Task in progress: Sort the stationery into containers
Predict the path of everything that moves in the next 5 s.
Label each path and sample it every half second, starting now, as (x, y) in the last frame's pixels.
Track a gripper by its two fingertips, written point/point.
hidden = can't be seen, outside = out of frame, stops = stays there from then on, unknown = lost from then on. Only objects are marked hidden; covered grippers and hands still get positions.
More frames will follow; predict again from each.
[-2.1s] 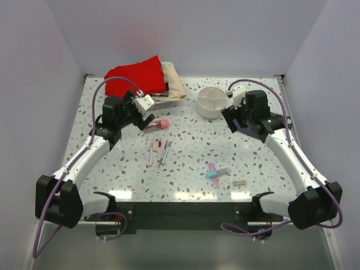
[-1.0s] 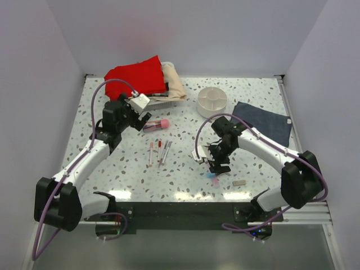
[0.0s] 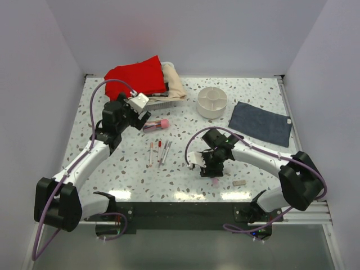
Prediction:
blue-capped highlighter: hidden (220, 172) (220, 144) (215, 97) (217, 87) (220, 89) (220, 92) (217, 92) hidden (217, 92) (217, 92)
robot's left gripper: (128, 102)/(145, 115) (129, 104)/(145, 116) (132, 106)/(147, 119) (141, 95)/(156, 107) (145, 89)/(160, 101) (146, 86)/(160, 97) (145, 86)/(159, 97) (140, 85)/(155, 97) (133, 102)/(149, 114) (126, 101)/(143, 114) (127, 102)/(144, 115)
robot's right gripper: (210, 177)/(208, 166) (209, 175)/(208, 172) (208, 144)/(208, 140) (211, 91)/(214, 89) (213, 67)/(216, 65) (218, 70)/(222, 69) (216, 77)/(222, 76) (215, 79)/(226, 74) (217, 137)/(216, 126) (203, 157)/(213, 152) (201, 155)/(213, 152)

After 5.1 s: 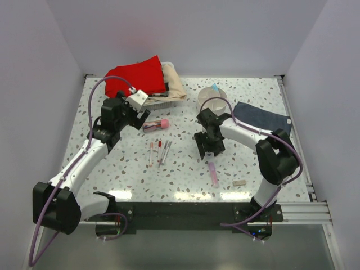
pink-purple highlighter: (213, 174) (213, 174) (209, 164) (199, 141) (213, 79) (219, 76) (225, 81) (220, 85) (216, 88) hidden (213, 88)
robot's left gripper: (127, 102)/(144, 115) (127, 100)/(144, 113) (127, 102)/(144, 115) (133, 101)/(148, 114) (142, 84)/(157, 97) (152, 74)/(168, 88) (153, 75)/(168, 89) (154, 77)/(168, 91) (151, 80)/(165, 93) (117, 82)/(136, 91) (103, 97)/(124, 103)
robot's right gripper: (202, 158)/(214, 155) (205, 164)/(216, 162) (212, 166)/(215, 165) (195, 131)/(197, 130) (215, 63)/(218, 63) (225, 63)/(228, 63) (226, 68)/(230, 68) (223, 77)/(226, 77) (219, 76)/(229, 75) (195, 88)/(204, 81) (169, 133)/(173, 126)

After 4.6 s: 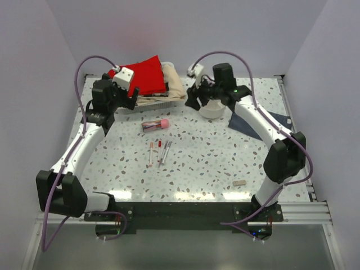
grey-capped white marker: (167, 152) (167, 152) (167, 152) (167, 152) (166, 153) (166, 153) (166, 153) (166, 153) (169, 153) (178, 135) (191, 94)
robot's left gripper: (115, 87)/(135, 95) (101, 99)/(122, 105) (98, 105)/(120, 111) (96, 106)/(118, 112) (94, 108)/(116, 114) (95, 108)/(117, 114) (96, 110)/(118, 116) (97, 110)/(118, 116) (97, 110)/(119, 116) (101, 107)/(122, 113) (126, 87)/(143, 99)
robot's right gripper: (185, 104)/(191, 95) (170, 134)/(176, 128) (168, 141)/(177, 140) (170, 144)/(177, 144) (170, 146)/(176, 145) (168, 145)/(174, 145) (165, 147)/(170, 146) (167, 148)/(172, 147) (168, 147)/(171, 146) (176, 142)/(177, 142) (190, 78)/(190, 78)

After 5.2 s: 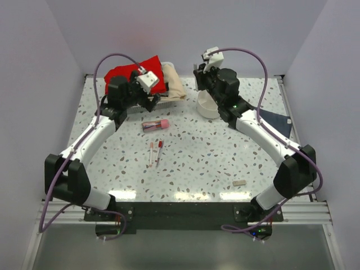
grey-capped white marker: (196, 78) (228, 70) (232, 75) (231, 83) (224, 89) (221, 96) hidden (223, 99) stops
robot's left gripper: (145, 83)/(160, 98) (163, 72)/(177, 87) (160, 71)/(176, 84) (158, 75)/(175, 87) (156, 74)/(173, 86) (152, 74)/(169, 86) (137, 86)/(155, 98) (123, 117)/(142, 121) (121, 126)/(140, 127) (119, 127)/(138, 127) (117, 128)/(136, 129)
robot's right gripper: (196, 70)/(197, 70) (229, 60)/(229, 60) (235, 64)/(235, 64) (234, 75)/(234, 75) (226, 82)/(226, 82) (222, 84)/(227, 84) (210, 82)/(216, 82) (169, 119)/(174, 119) (159, 132)/(162, 132) (158, 139)/(164, 139) (157, 143)/(163, 142)

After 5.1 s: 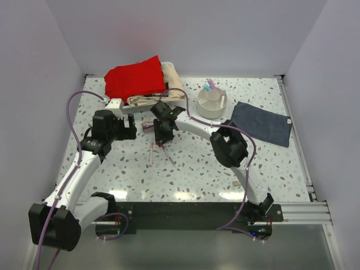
red-capped white marker: (163, 151) (164, 151) (167, 151) (169, 151) (169, 151) (169, 151) (168, 152) (171, 149) (197, 99) (225, 85) (229, 85)
thin purple pen: (167, 154) (169, 153) (175, 152) stops
robot's left gripper: (117, 129)/(136, 129) (117, 129)/(136, 129) (118, 129)/(137, 129) (119, 128)/(138, 129) (120, 128)/(139, 129) (120, 129)/(138, 130) (120, 130)/(139, 130) (121, 128)/(139, 129) (144, 117)/(158, 127) (162, 116)/(174, 127) (165, 114)/(177, 125)
robot's right gripper: (157, 143)/(162, 143) (160, 142)/(166, 142) (166, 142)/(171, 141) (170, 141)/(176, 140) (169, 140)/(174, 140) (166, 145)/(171, 144) (166, 146)/(170, 145) (167, 143)/(167, 143) (194, 87)/(195, 87) (221, 80)/(222, 80) (232, 78)/(233, 78)

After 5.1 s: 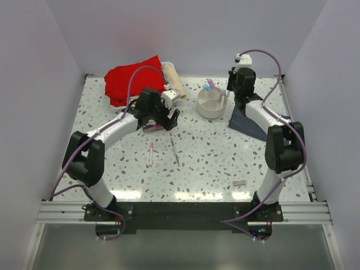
red-capped white marker: (229, 85) (225, 89) (222, 99) (221, 100) (221, 100) (221, 100) (221, 100) (221, 100) (221, 100) hidden (221, 100)
orange-capped white marker: (151, 155) (151, 155) (151, 155) (151, 155) (151, 155) (151, 155) (152, 154) (155, 152) (165, 134) (197, 95) (229, 84)
robot's left gripper: (165, 114)/(177, 124) (164, 114)/(177, 124) (157, 114)/(171, 125) (117, 112)/(136, 113) (97, 125)/(118, 122) (90, 126)/(112, 123) (87, 127)/(109, 124) (87, 127)/(109, 124) (99, 110)/(120, 114) (144, 109)/(158, 119) (162, 95)/(175, 106)
robot's right gripper: (231, 78)/(231, 78) (226, 80)/(226, 80) (221, 87)/(231, 87) (165, 117)/(173, 114) (151, 140)/(158, 138) (148, 149)/(156, 148) (149, 150)/(154, 149) (152, 151)/(152, 150) (162, 126)/(162, 126) (199, 87)/(199, 87) (229, 81)/(230, 81)

